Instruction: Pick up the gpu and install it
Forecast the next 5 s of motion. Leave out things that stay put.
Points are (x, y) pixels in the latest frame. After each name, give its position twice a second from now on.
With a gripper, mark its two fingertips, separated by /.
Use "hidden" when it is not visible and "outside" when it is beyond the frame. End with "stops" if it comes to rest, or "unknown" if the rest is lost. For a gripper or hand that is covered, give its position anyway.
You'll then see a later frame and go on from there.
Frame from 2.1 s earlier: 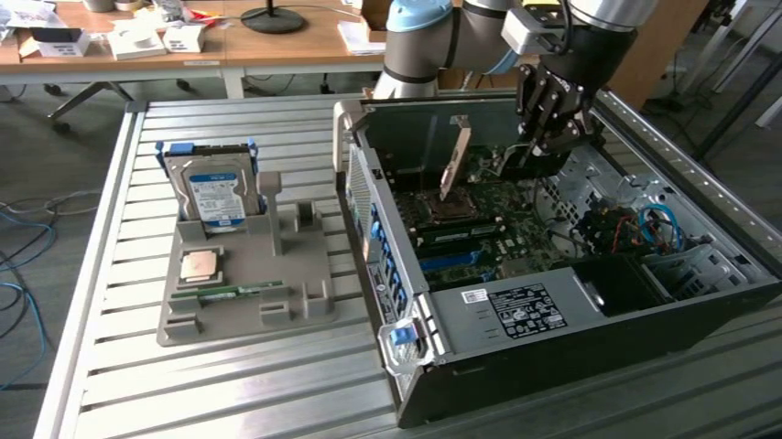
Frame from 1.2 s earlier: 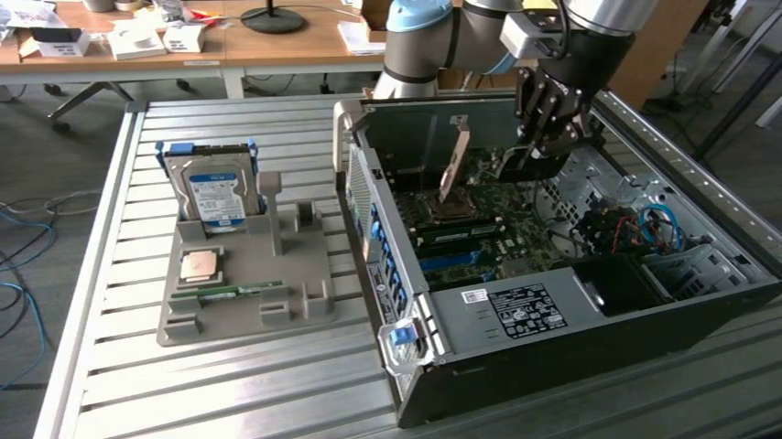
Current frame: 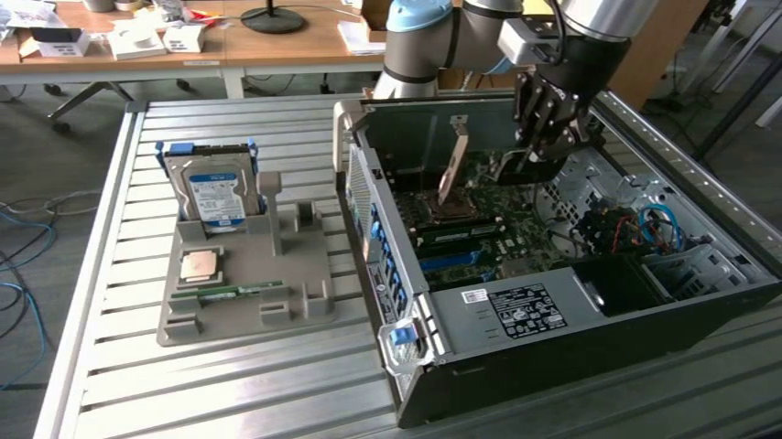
graphics card with metal bracket: (506, 166) (506, 167) (505, 168) (505, 168) (505, 169) (504, 173) (503, 175) (502, 178) (501, 180) stops
gripper: (518, 158)/(524, 167) (517, 159)/(523, 168) (517, 160)/(523, 169) (517, 161)/(522, 170) (516, 161)/(522, 171) (515, 164)/(521, 173) (514, 167)/(520, 176) (513, 169)/(519, 178) (512, 171)/(518, 180) stops

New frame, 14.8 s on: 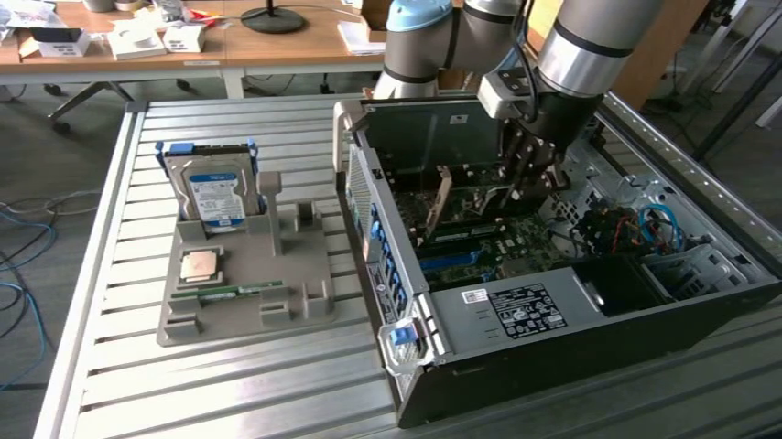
graphics card with metal bracket: (489, 201) (487, 202) (486, 202) (485, 202) (484, 203) (482, 205) (481, 206) (479, 207) stops

